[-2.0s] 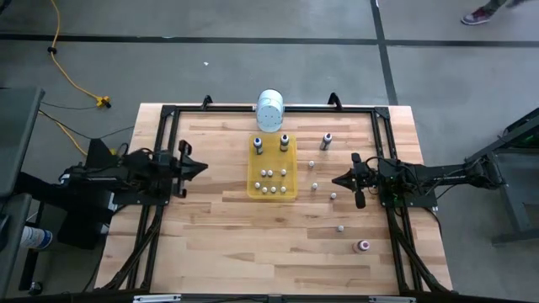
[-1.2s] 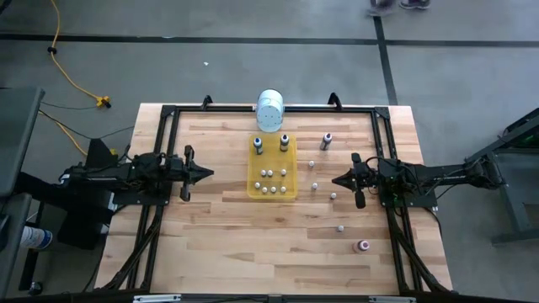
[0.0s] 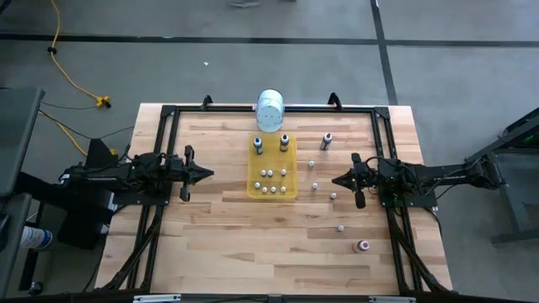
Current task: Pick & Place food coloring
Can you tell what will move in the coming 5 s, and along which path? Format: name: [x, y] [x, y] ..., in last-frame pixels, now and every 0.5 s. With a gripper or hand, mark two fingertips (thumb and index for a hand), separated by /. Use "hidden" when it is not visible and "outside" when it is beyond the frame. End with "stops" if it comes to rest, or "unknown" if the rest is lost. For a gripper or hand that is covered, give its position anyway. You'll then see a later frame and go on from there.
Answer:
human hand: outside outside outside outside [344, 299]/[338, 296] [331, 285]/[324, 279] [327, 282]/[322, 273] [330, 284]/[327, 276] [332, 282]/[328, 275] [337, 284]/[333, 276] [339, 286]/[338, 279]
robot's right gripper: [332, 181]/[332, 181] [331, 179]/[331, 179] [336, 164]/[336, 164] [336, 136]/[336, 136] [330, 130]/[337, 124] [326, 132]/[337, 127] [324, 137]/[335, 131] [323, 139]/[334, 134] [322, 142]/[333, 138] [325, 140]/[335, 136] [327, 139]/[333, 136]

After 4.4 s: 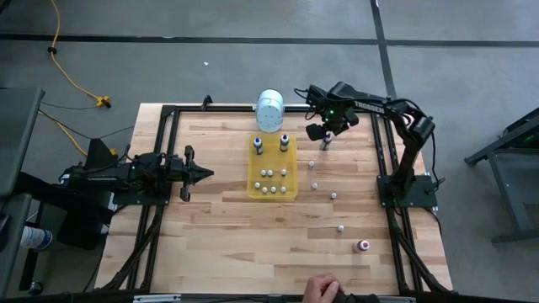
purple food coloring bottle: [326, 141] [325, 139] [323, 137] [322, 136] [306, 119] [282, 118] [271, 131] [271, 138] hidden hidden hidden
human hand: [336, 284]/[332, 275] [339, 286]/[337, 278] [342, 288]/[342, 281] [344, 290]/[347, 284] [336, 293]/[322, 293] [295, 295]/[281, 295] [268, 297]/[256, 296] [253, 298]/[241, 298] [247, 299]/[235, 300] stops
robot's right gripper: [324, 140]/[335, 136] [326, 139]/[333, 136] [327, 139]/[332, 137] [324, 133]/[329, 131] [312, 117]/[316, 114] [290, 115]/[292, 111] [278, 130]/[280, 125] [277, 140]/[277, 134] stops

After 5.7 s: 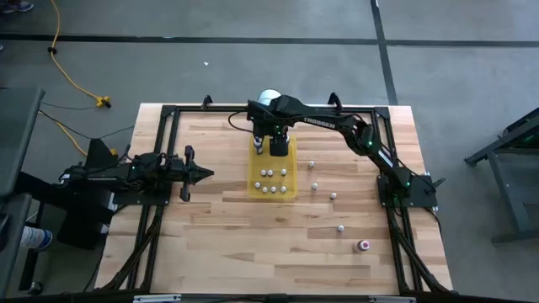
robot's right gripper: [277, 141]/[276, 131] [277, 132]/[278, 121] [293, 140]/[294, 129] [315, 163]/[313, 151] [353, 185]/[351, 173] [376, 211]/[370, 199] [379, 237]/[369, 227] [375, 245]/[366, 234] [386, 252]/[376, 241] [380, 250]/[370, 241] [370, 252]/[361, 242]

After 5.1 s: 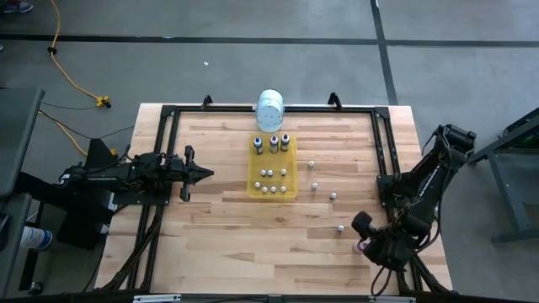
pink food coloring bottle: [360, 247] [360, 247] [360, 247] [363, 249] [360, 249] [338, 234] [288, 190] [272, 164] hidden hidden hidden
robot's right gripper: [370, 253]/[361, 243] [366, 250]/[359, 242] [367, 251]/[362, 245] [367, 252]/[362, 246] [372, 252]/[367, 246] [349, 235]/[343, 229] [292, 188]/[290, 180] [272, 156]/[273, 150] [282, 149]/[284, 144] stops

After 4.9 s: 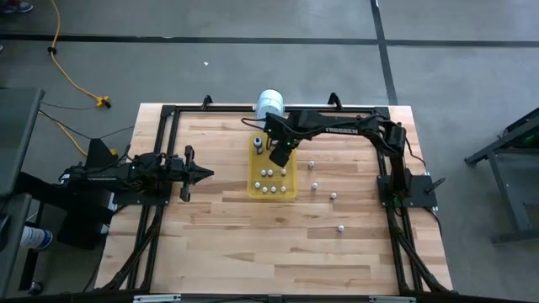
robot's right gripper: [283, 149]/[286, 144] [283, 150]/[287, 144] [283, 145]/[289, 136] [301, 155]/[304, 144] [317, 174]/[318, 163] [315, 177]/[316, 166] [312, 168]/[314, 158] [308, 170]/[311, 161] [308, 168]/[311, 160] stops

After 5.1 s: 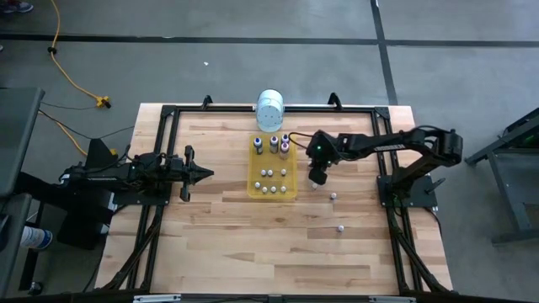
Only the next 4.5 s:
small white-capped bottle: [310, 164] [309, 162] [301, 168] [292, 173] [282, 174] [277, 174] hidden hidden hidden hidden
robot's right gripper: [309, 165]/[310, 163] [309, 162]/[310, 160] [299, 166]/[300, 163] [293, 177]/[292, 173] [282, 177]/[282, 174] [276, 179]/[276, 176] stops

